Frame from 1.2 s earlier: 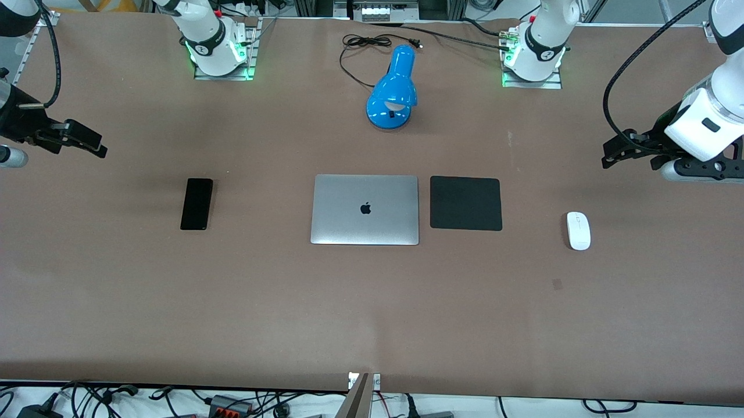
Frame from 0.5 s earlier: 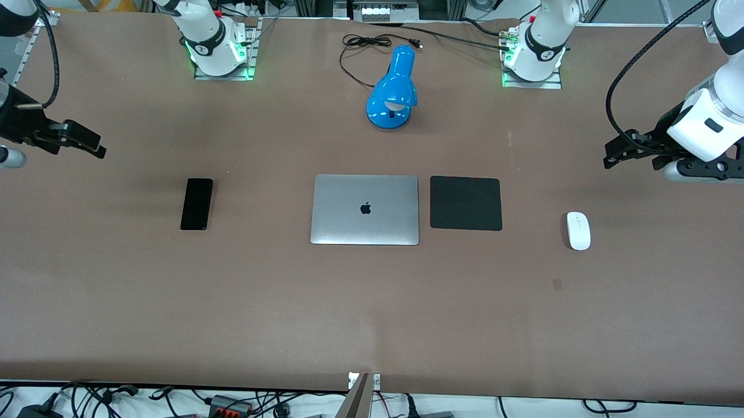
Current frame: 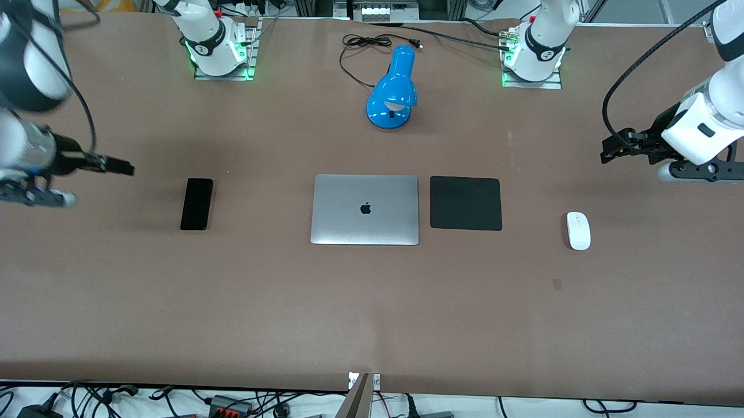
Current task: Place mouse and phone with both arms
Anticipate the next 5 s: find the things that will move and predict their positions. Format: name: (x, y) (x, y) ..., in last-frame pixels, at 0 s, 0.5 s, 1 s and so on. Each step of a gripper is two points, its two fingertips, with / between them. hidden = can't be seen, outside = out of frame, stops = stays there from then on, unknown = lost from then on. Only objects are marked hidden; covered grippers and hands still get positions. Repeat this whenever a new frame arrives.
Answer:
black phone: (196, 204) (196, 204) (196, 204) (196, 204) (196, 204) (204, 204) (226, 202) (249, 202) (273, 202) (278, 203) (279, 203)
white computer mouse: (578, 230) (578, 230) (578, 230) (578, 230) (578, 230) (563, 224) (519, 207) (497, 204) (475, 201) stops
robot's left gripper: (603, 160)/(647, 161) (598, 169)/(636, 168) (589, 227)/(620, 227) (571, 242)/(600, 245) (568, 235)/(586, 237) (568, 231)/(587, 233) (507, 215)/(529, 217) (474, 206)/(493, 208) (462, 204)/(482, 206) (490, 213)/(523, 214) (542, 232)/(583, 238)
robot's right gripper: (95, 167)/(131, 171) (164, 200)/(193, 206) (181, 195)/(209, 200) (184, 194)/(212, 199) (185, 194)/(210, 198) (187, 194)/(209, 198) (212, 194)/(236, 195) (250, 191)/(274, 190) (260, 194)/(284, 194) (264, 195)/(288, 195) (263, 205)/(293, 206)

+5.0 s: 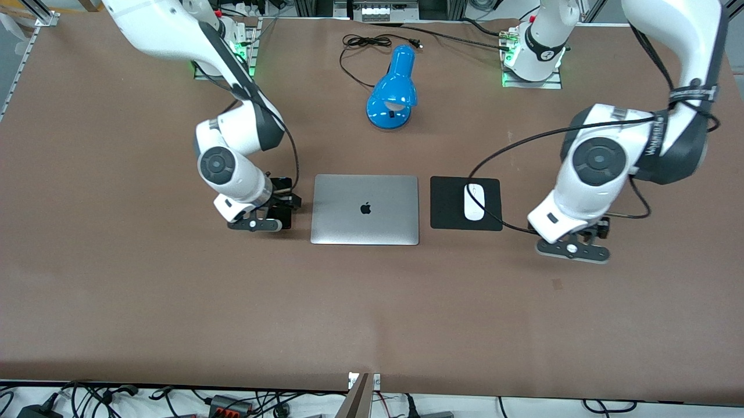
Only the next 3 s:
robot's left gripper: (542, 232)/(583, 237) (571, 238)/(617, 242) (574, 239)/(619, 243) (585, 222)/(629, 226) (594, 204)/(640, 207) (595, 196)/(641, 200) (603, 186)/(650, 188)
robot's right gripper: (263, 205)/(293, 206) (193, 207)/(225, 213) (111, 178)/(148, 184) (102, 181)/(140, 187) (87, 184)/(127, 191) (70, 184)/(112, 191) (69, 186)/(111, 193)

